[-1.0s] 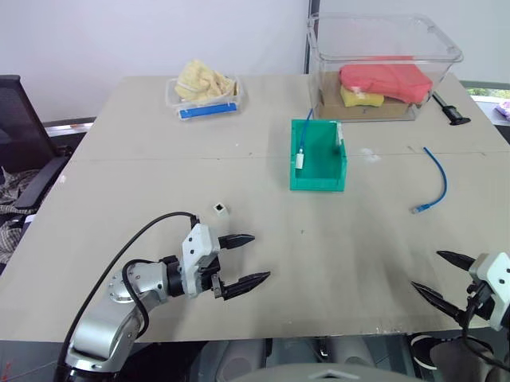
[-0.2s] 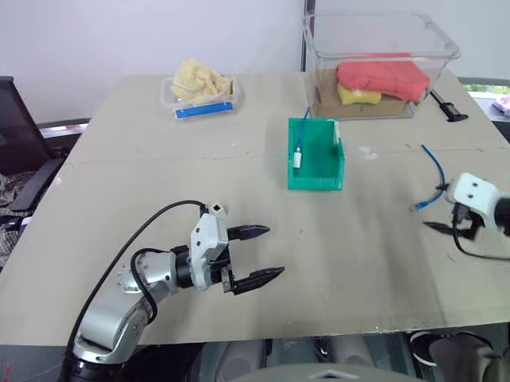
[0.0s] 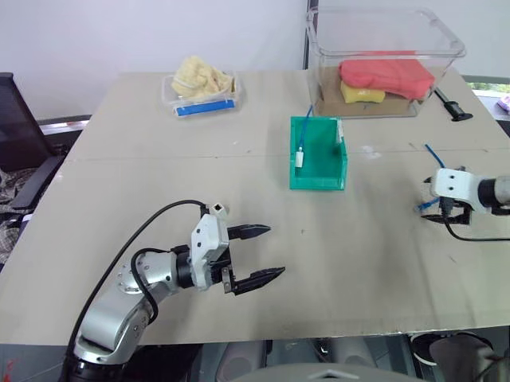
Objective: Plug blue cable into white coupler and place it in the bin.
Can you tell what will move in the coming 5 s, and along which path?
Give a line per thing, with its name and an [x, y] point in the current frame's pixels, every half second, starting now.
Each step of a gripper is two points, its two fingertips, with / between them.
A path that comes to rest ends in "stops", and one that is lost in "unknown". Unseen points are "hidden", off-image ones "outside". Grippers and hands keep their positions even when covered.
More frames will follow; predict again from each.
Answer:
blue ethernet cable: [441, 181] [448, 189] [367, 204] [364, 205] [361, 205] [366, 207] [364, 215] [361, 220] [363, 218] [375, 211] [380, 211]
left gripper: [271, 228]/[285, 268] [273, 226]/[291, 266] [251, 222]/[269, 256] [281, 217]/[294, 251] [309, 213]/[319, 246] [326, 224]/[328, 228] [326, 229]/[327, 234] [325, 230]/[327, 235] [297, 220]/[304, 229] [231, 192]/[251, 213] [212, 199]/[230, 214]
right gripper: [423, 181]/[421, 216] [418, 203]/[416, 208] [332, 223]/[331, 228] [377, 236]/[364, 258] [415, 247]/[392, 283] [424, 245]/[396, 279] [390, 231]/[367, 252] [349, 222]/[338, 232] [333, 216]/[329, 221] [343, 210]/[340, 214] [345, 211]/[342, 215]

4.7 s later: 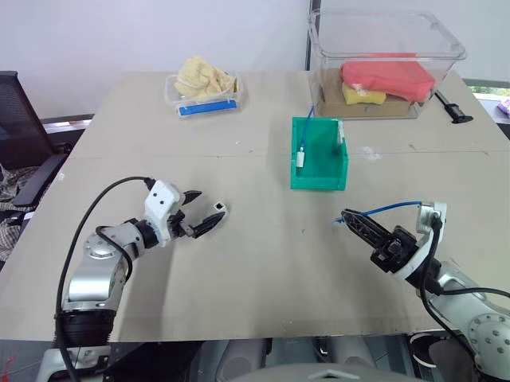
blue ethernet cable: [376, 210] [382, 212] [373, 194] [338, 180] [324, 179] [319, 174] [308, 172] [300, 169] [298, 169] [300, 174] [316, 164]
white coupler: [220, 210] [224, 212] [255, 216] [289, 226] [293, 230] [293, 230] [292, 230] [291, 231] [292, 232] [295, 237] [306, 224]
left gripper: [202, 193]/[226, 212] [219, 203]/[233, 215] [258, 213]/[266, 224] [292, 221]/[297, 235] [296, 224]/[300, 238] [295, 225]/[300, 239] [294, 225]/[299, 239] [294, 225]/[298, 240] [295, 227]/[300, 241] [299, 232]/[304, 246] [289, 228]/[297, 254]
right gripper: [344, 209]/[341, 213] [346, 212]/[342, 217] [330, 209]/[327, 216] [301, 216]/[300, 223] [292, 216]/[292, 224] [290, 213]/[290, 221] [287, 217]/[287, 225] [288, 212]/[288, 227] [306, 196]/[294, 227] [296, 208]/[289, 225] [298, 198]/[295, 204]

